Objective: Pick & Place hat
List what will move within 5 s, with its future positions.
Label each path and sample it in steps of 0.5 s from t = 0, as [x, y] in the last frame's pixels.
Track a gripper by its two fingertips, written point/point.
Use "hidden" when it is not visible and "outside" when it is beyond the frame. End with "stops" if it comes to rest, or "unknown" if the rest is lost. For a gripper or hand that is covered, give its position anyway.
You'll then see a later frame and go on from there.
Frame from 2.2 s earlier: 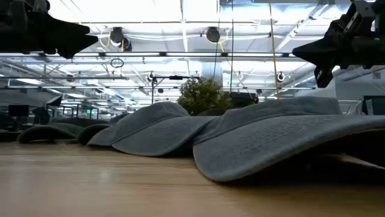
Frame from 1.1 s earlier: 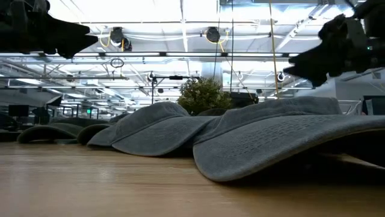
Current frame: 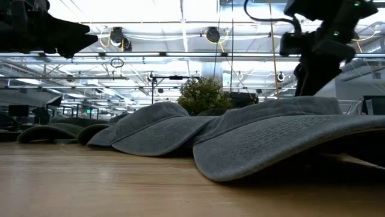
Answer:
gray visor hat: hidden hidden hidden hidden hidden [267, 72] [280, 64] [298, 71] [309, 91] [300, 104] [304, 109]
robot's right gripper: [300, 96]/[296, 98] [303, 102]/[298, 104] [308, 123]/[301, 123] [306, 123]/[306, 123] [296, 94]/[296, 94] [286, 59]/[286, 59] [285, 33]/[285, 33] [306, 42]/[306, 42] [306, 66]/[306, 66] [303, 78]/[304, 77] [298, 79]/[304, 73]

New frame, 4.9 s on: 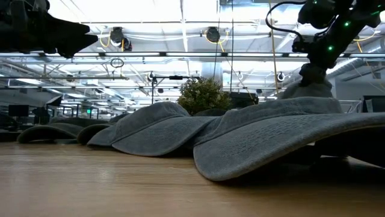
gray visor hat: [304, 106] [304, 117] [304, 118] hidden hidden hidden hidden hidden hidden hidden hidden
clear plastic bin: [318, 121] [318, 121] [318, 121] [314, 121] [306, 121] stops
robot's right gripper: [303, 80]/[307, 75] [291, 79]/[298, 73] [329, 89]/[329, 88] [321, 102]/[321, 102] [299, 100]/[299, 100] [298, 109]/[298, 109] [305, 106]/[305, 106] [262, 55]/[262, 55] [273, 14]/[265, 24] [303, 38]/[285, 55] [347, 102]/[320, 111]

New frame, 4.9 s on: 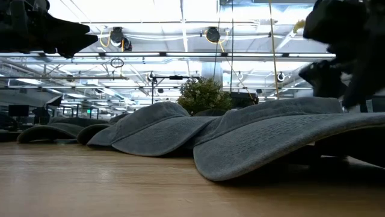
gray visor hat: [298, 135] [298, 135] [295, 136] [292, 137] [292, 136] [292, 135] [292, 134] [292, 133] [290, 129] [306, 81] [313, 25]
gray visor hat: [162, 129] [162, 129] [162, 129] [161, 129] [162, 129] [162, 129] [162, 130] [162, 129] [162, 129] [167, 123] [176, 131]
robot's right gripper: [341, 98]/[316, 106] [338, 111]/[312, 118] [315, 118]/[296, 121] [312, 117]/[294, 120] [312, 117]/[294, 121] [309, 118]/[296, 120] [312, 120]/[311, 120] [312, 120]/[311, 120] [308, 103]/[308, 103] [302, 42]/[302, 42] [303, 12]/[303, 12]

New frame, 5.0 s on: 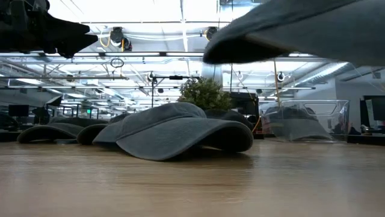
gray visor hat: [313, 25] [315, 16] [313, 7] [284, 29] [255, 50] [257, 39] [266, 51] [276, 63] [285, 72] [291, 82] [293, 92]
robot's right gripper: [303, 13]/[303, 13] [306, 5]/[306, 5] outside [286, 10]/[286, 10] [273, 20]/[273, 20] [277, 11]/[277, 11] [284, 20]/[284, 20] [292, 32]/[292, 32] [300, 41]/[300, 41] [302, 49]/[302, 49] [302, 58]/[302, 58]

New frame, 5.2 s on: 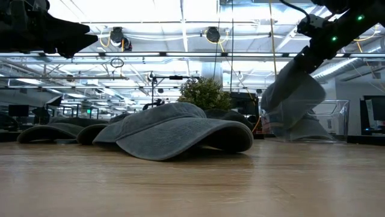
gray visor hat: [293, 96] [291, 100] [289, 101] [288, 101] [288, 101] [292, 105] [297, 108] [297, 108] [297, 109] [296, 111] [295, 114]
robot's right gripper: [300, 62]/[300, 62] [300, 69]/[300, 69] [300, 70]/[300, 70] [298, 72]/[302, 67] [294, 64]/[304, 58] [297, 60]/[308, 54] [280, 47]/[284, 47] [292, 54]/[292, 54] [310, 85]/[310, 85] [294, 101]/[294, 101] [297, 92]/[297, 92]

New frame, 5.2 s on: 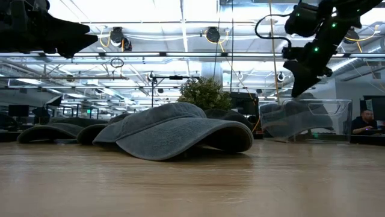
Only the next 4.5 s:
robot's right gripper: [295, 92]/[295, 92] [308, 111]/[308, 111] [311, 122]/[311, 122] [307, 113]/[307, 113] [292, 87]/[292, 87] outside outside [258, 108]/[236, 80] [247, 135]/[230, 105] [219, 126]/[211, 100]

